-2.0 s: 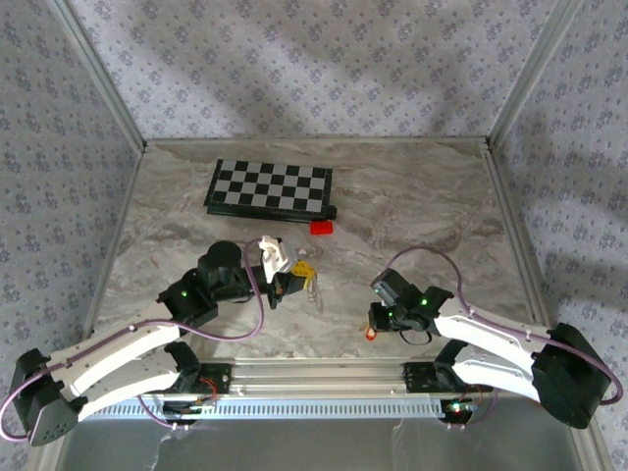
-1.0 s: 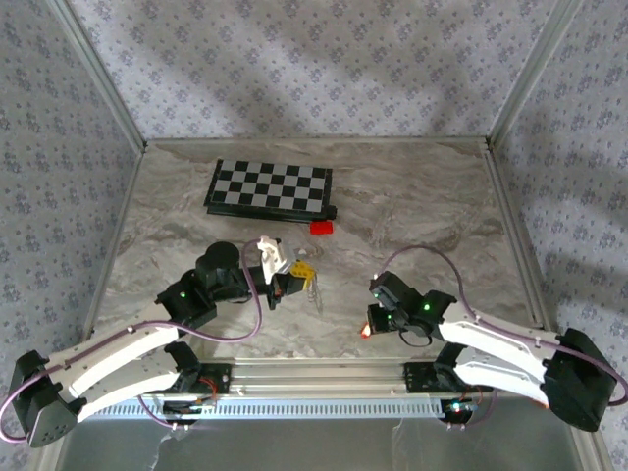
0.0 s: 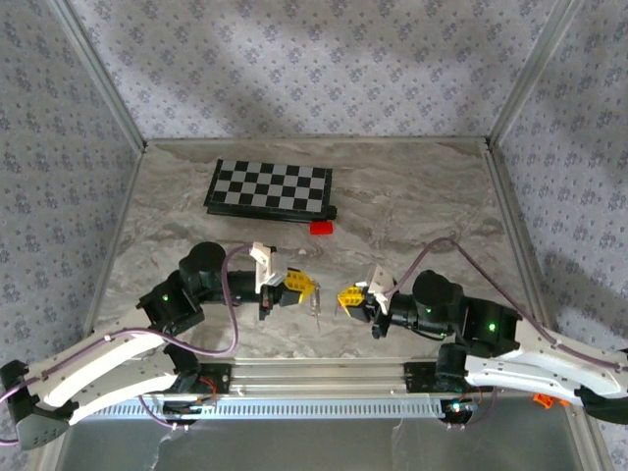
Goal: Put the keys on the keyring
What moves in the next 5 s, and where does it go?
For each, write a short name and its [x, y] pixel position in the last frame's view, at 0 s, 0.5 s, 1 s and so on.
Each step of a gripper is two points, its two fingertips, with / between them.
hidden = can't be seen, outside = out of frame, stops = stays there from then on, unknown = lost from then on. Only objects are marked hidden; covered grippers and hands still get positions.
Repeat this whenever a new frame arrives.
robot's left gripper: [313, 285]/[313, 285] [315, 298]/[315, 298] [317, 296]/[317, 296] [318, 293]/[318, 293] stops
robot's right gripper: [339, 299]/[339, 298] [334, 304]/[334, 303] [332, 301]/[332, 300] [331, 298]/[331, 297] [329, 294]/[330, 293] stops

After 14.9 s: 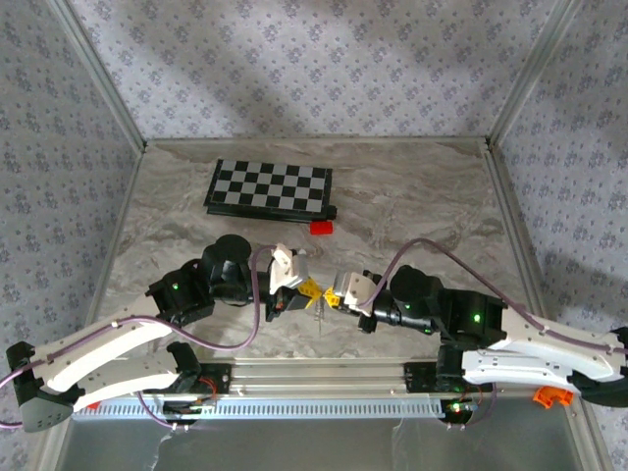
robot's right gripper: [327, 296]/[327, 295] [327, 297]/[327, 296] [328, 297]/[330, 293] [330, 301]/[332, 296] [336, 300]/[341, 288] [342, 302]/[347, 287] [335, 301]/[338, 290] [328, 300]/[332, 287] [326, 298]/[328, 291] stops

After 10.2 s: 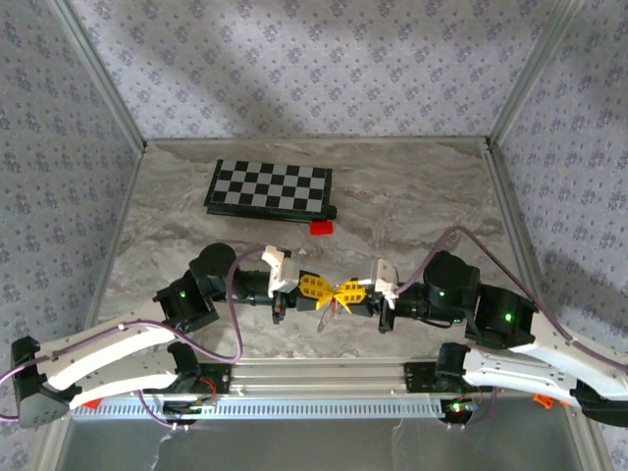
robot's left gripper: [333, 292]/[333, 292] [331, 290]/[331, 293] [328, 293]/[328, 293] [333, 295]/[333, 296] [334, 297]/[334, 297] [327, 292]/[327, 297] [322, 299]/[322, 300] [322, 299]/[322, 299] [328, 297]/[328, 297] [326, 289]/[326, 294] [320, 297]/[320, 297]
robot's right gripper: [335, 294]/[335, 293] [334, 295]/[334, 294] [332, 297]/[333, 292] [334, 299]/[335, 293] [334, 301]/[334, 296] [332, 300]/[332, 299] [326, 303]/[326, 302] [329, 304]/[331, 291] [328, 301]/[329, 298] [328, 295]/[329, 294] [325, 300]/[325, 299]

